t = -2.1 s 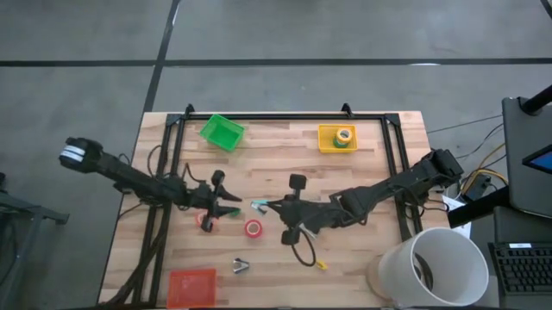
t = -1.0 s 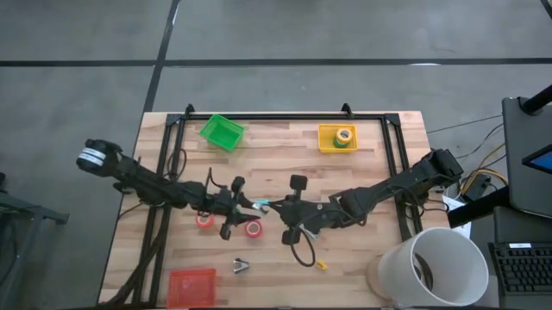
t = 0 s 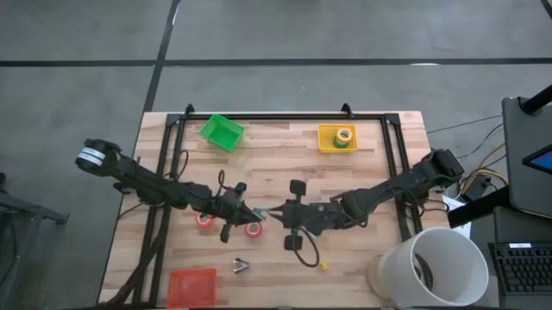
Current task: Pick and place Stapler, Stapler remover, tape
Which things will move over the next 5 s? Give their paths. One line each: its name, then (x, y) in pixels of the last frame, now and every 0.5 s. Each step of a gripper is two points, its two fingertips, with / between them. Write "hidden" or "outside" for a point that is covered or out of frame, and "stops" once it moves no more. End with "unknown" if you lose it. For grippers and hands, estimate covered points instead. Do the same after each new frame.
teal staple remover: (261, 212) (231, 243) hidden (199, 285) stops
robot's left gripper: (261, 220)/(261, 220) (227, 251)/(227, 251) (196, 278)/(196, 278) (191, 292)/(191, 293) (191, 287)/(194, 293) (225, 239)/(226, 245) (254, 219)/(256, 226) (272, 226)/(274, 232) (288, 226)/(288, 233) (308, 228)/(308, 237) (314, 234)/(314, 243)
robot's right gripper: (269, 213)/(270, 211) (283, 230)/(284, 220) (294, 230)/(294, 221) (292, 229)/(292, 222) (292, 229)/(292, 222) (293, 228)/(293, 223) (300, 222)/(300, 220) (314, 211)/(314, 211) (322, 204)/(322, 204) stops

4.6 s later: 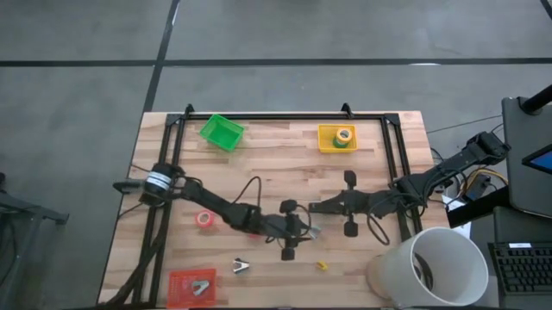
silver and teal staple remover: (312, 232) (312, 232) (312, 232) (312, 232) (313, 232) (312, 233) (310, 237) (298, 249) (275, 262) (256, 268) hidden
robot's left gripper: (311, 230)/(311, 239) (315, 234)/(314, 243) (314, 233)/(314, 239) (314, 234)/(313, 238) (313, 234)/(313, 237) (315, 236)/(315, 236) (311, 242)/(311, 242) (299, 254)/(299, 254) (275, 267)/(275, 267) (239, 276)/(239, 276) (209, 285)/(209, 285)

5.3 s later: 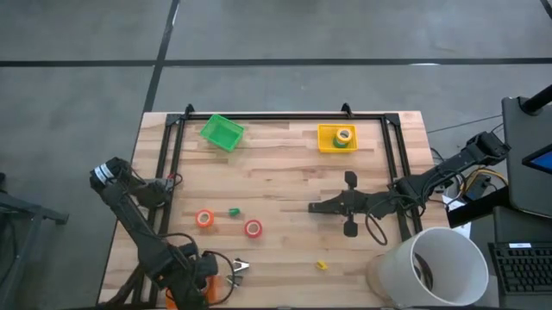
robot's left gripper: (204, 284)/(204, 284) (232, 279)/(232, 286) (236, 285)/(236, 293) (235, 286)/(235, 292) (235, 289)/(235, 289) (230, 284)/(230, 284) (203, 293)/(203, 293) (197, 287)/(197, 289) (205, 276)/(206, 279) (241, 262)/(242, 266) (239, 263)/(240, 268)

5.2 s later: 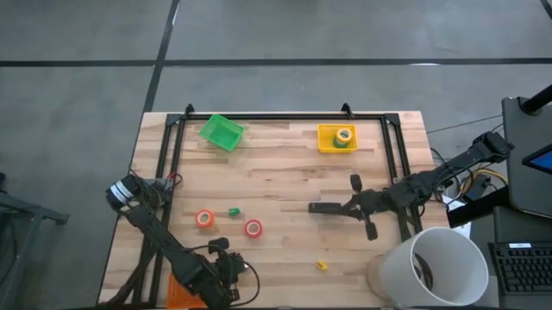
robot's left gripper: (240, 266)/(241, 271) (239, 272)/(241, 280) (238, 269)/(239, 278) (238, 270)/(239, 275) (241, 273)/(241, 273) (236, 274)/(236, 274) (212, 291)/(212, 292) (192, 294)/(192, 295) (190, 293)/(191, 294) (184, 281)/(189, 289) (211, 252)/(215, 260)

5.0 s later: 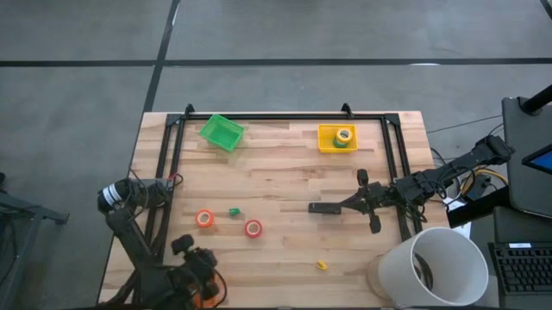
red tape roll: (253, 228) (253, 228) (253, 228) hidden hidden (277, 232) (306, 235) (309, 230) stops
robot's left gripper: (211, 252)/(215, 260) (236, 231)/(240, 239) (252, 227)/(253, 235) (256, 231)/(258, 240) (261, 233)/(261, 236) (280, 237)/(280, 240) (305, 240)/(305, 244) (308, 235)/(308, 239) stops
robot's right gripper: (339, 205)/(339, 205) (339, 205)/(339, 205) (339, 205)/(339, 205) (339, 204)/(339, 204) (338, 205)/(338, 205) (332, 207)/(332, 207) (326, 210)/(326, 208) (323, 215)/(321, 204) (313, 224)/(311, 214) (312, 225)/(309, 215) (309, 224)/(308, 219)

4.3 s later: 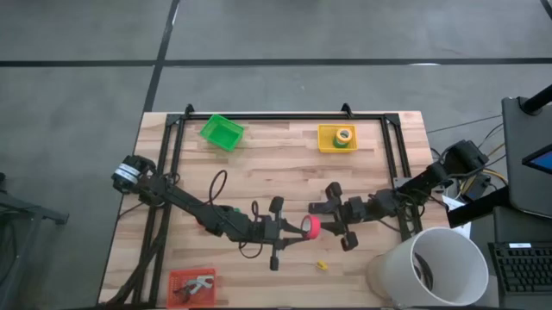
red tape roll: (310, 226) (311, 226) (311, 226) (310, 225) (309, 218) (319, 188) (324, 156) (327, 138) hidden hidden hidden
robot's left gripper: (308, 233)/(308, 237) (308, 233)/(308, 237) (308, 233)/(308, 237) (305, 219)/(306, 233) (295, 215)/(296, 230) (292, 221)/(292, 236) (288, 222)/(288, 237) (288, 222)/(288, 237) (287, 222)/(288, 236) (288, 220)/(289, 234) (287, 217)/(288, 231)
robot's right gripper: (314, 224)/(311, 214) (310, 225)/(307, 217) (308, 222)/(308, 220) (308, 222)/(307, 219) (307, 215)/(307, 213) (317, 186)/(318, 184) (337, 148)/(339, 146) (334, 129)/(336, 128) (332, 131)/(334, 130) (329, 137)/(333, 133) (326, 139)/(332, 132)

